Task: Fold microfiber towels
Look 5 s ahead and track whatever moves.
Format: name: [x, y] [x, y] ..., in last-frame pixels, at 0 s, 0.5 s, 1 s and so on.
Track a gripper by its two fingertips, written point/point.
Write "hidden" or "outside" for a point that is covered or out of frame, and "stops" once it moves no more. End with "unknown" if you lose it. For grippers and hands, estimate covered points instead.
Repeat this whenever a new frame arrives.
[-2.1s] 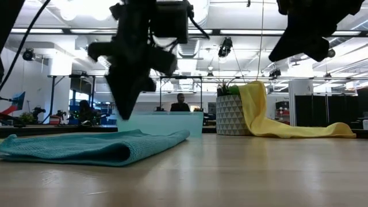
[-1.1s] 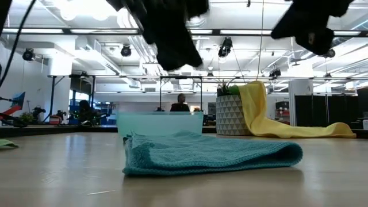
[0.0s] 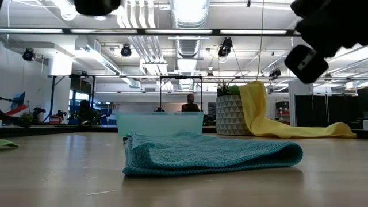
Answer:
teal microfiber towel: [206, 154] [206, 154] [206, 154] [206, 154] [206, 154] [210, 155] [213, 155] [216, 156] [219, 154] [222, 150] [224, 147]
robot's left gripper: outside outside [204, 22]/outside [181, 83]/[127, 93] [149, 121]/[83, 133] [158, 173]/[103, 197] [139, 184]/[125, 191] [142, 176]/[142, 176] [169, 165]/[169, 165] [190, 148]/[190, 148] [202, 140]/[202, 140]
robot's right gripper: [294, 28]/[294, 29] [289, 21]/[289, 21] [319, 45]/[319, 45] [320, 48]/[320, 48] [320, 47]/[320, 47] [320, 45]/[320, 45] [320, 44]/[320, 45] [314, 38]/[313, 38] [325, 62]/[311, 64] [342, 118]/[294, 109] [322, 160]/[288, 147]

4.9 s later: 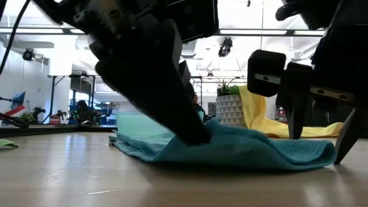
teal microfiber towel: [224, 147] [225, 147] [224, 147] [226, 140] [252, 113] [275, 95] [259, 110] [243, 125] [226, 133] [208, 131] [201, 132]
robot's left gripper: [202, 140]/[202, 140] [201, 141]/[201, 141] [201, 141]/[201, 141] [201, 140]/[201, 140] [237, 43]/[237, 43] [231, 56]/[231, 56] [205, 99]/[205, 99] [196, 114]/[196, 114] [195, 109]/[195, 109] [165, 117]/[165, 117] [167, 113]/[167, 113]
robot's right gripper: [326, 165]/[291, 151] [333, 152]/[299, 139] [333, 151]/[305, 141] [331, 174]/[321, 171] outside [342, 54]/[342, 54] [283, 96]/[283, 96] [261, 109]/[261, 109] [247, 111]/[247, 111] [224, 106]/[224, 106] [216, 113]/[216, 113]

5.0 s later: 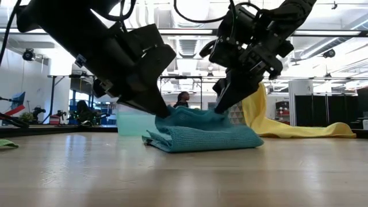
teal microfiber towel: [201, 132] [197, 132] [195, 131] [192, 129] [187, 131] [176, 135] [164, 134] stops
robot's left gripper: [167, 113]/[167, 113] [160, 114]/[160, 114] [149, 100]/[162, 97] [143, 123]/[143, 123] [142, 130]/[142, 130] [143, 128]/[143, 128] [142, 127]/[142, 127] [144, 121]/[144, 121] [162, 123]/[162, 123] [154, 129]/[154, 129] [181, 107]/[181, 107]
robot's right gripper: [216, 113]/[216, 113] [215, 120]/[215, 120] [208, 116]/[208, 116] [197, 105]/[197, 105] [191, 104]/[191, 104] [172, 115]/[172, 115] [159, 119]/[159, 119] [156, 95]/[159, 98] [185, 118]/[185, 122] [191, 98]/[191, 102] [237, 67]/[236, 72]

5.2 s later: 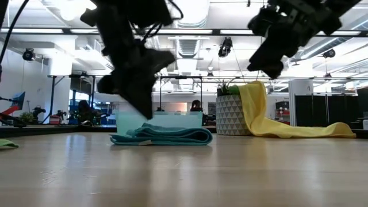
teal microfiber towel: [163, 136] [186, 140] [252, 142] [252, 142] [252, 142] [230, 142] stops
robot's left gripper: [148, 120]/[148, 120] [164, 151]/[164, 151] [225, 105]/[225, 105] [186, 128]/[186, 128] [181, 146]/[181, 146] [172, 152]/[172, 152] [149, 124]/[149, 124] [178, 137]/[178, 137] [184, 115]/[184, 115] [191, 137]/[191, 137] [201, 125]/[201, 125]
robot's right gripper: [250, 63]/[249, 69] [265, 57]/[263, 63] [277, 51]/[273, 58] [289, 53]/[285, 62] [291, 125]/[291, 131] [258, 139]/[260, 142] [258, 65]/[258, 73] [272, 55]/[275, 66] [261, 63]/[265, 71] [237, 99]/[239, 103] [236, 112]/[238, 117]

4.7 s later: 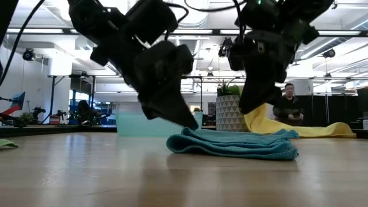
teal microfiber towel: [232, 143] [233, 144] [237, 144] [238, 143] [237, 140] [234, 132] [227, 127] [218, 122] [206, 124] [178, 124] [146, 127]
robot's left gripper: [197, 126]/[197, 126] [197, 143]/[197, 143] [198, 149]/[198, 149] [198, 150]/[198, 150] [198, 149]/[198, 149] [200, 109]/[200, 109] [200, 124]/[200, 124] [192, 136]/[192, 136] [189, 98]/[189, 98] [171, 86]/[171, 86] [149, 75]/[149, 75]
robot's right gripper: [241, 109]/[243, 114] [239, 116]/[241, 123] [237, 135]/[240, 141] [240, 140]/[241, 143] [233, 124]/[233, 124] [232, 111]/[232, 111] [223, 101]/[223, 101] [220, 94]/[220, 94] [214, 101]/[214, 101] [184, 98]/[184, 98] [143, 100]/[143, 100]

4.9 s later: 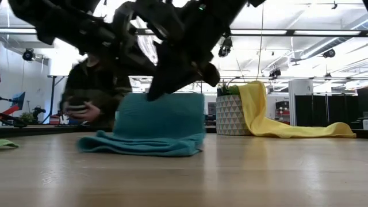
teal microfiber towel: [152, 128] [134, 128] [130, 131] [156, 130] [164, 129] [166, 128] [169, 128] [169, 125] [166, 126] [163, 126] [163, 124]
robot's left gripper: [158, 73]/[158, 73] [134, 87]/[134, 87] [82, 47]/[82, 47] [105, 87]/[105, 87] [137, 88]/[137, 88] [152, 102]/[152, 102] [146, 129]/[146, 129] [147, 143]/[147, 143] [151, 141]/[151, 141] [149, 132]/[149, 132] [148, 106]/[148, 106]
robot's right gripper: [151, 100]/[151, 100] [138, 90]/[138, 90] [148, 91]/[148, 91] [169, 102]/[169, 102] [175, 90]/[175, 90] [187, 107]/[187, 107] [180, 109]/[180, 109] [168, 100]/[168, 100] [146, 113]/[146, 113] [149, 118]/[149, 118] [152, 121]/[152, 121]

